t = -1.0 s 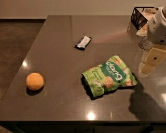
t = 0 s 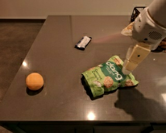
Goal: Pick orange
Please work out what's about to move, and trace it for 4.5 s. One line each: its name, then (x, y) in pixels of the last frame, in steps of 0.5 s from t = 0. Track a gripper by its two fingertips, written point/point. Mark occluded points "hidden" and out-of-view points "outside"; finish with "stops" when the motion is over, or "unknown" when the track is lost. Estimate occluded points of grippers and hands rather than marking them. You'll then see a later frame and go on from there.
orange: (35, 82) (35, 82) (35, 82) (35, 82) (35, 82) (35, 82) (35, 82) (35, 82) (35, 82) (37, 73)
robot gripper: (125, 73)/(122, 33) (107, 76)/(101, 38) (88, 84)/(79, 46) (69, 90)/(60, 51) (57, 95)/(48, 56) (48, 101)/(38, 62) (42, 102)/(33, 66) (38, 101)/(30, 69) (35, 94)/(30, 76) (37, 84)/(33, 68)

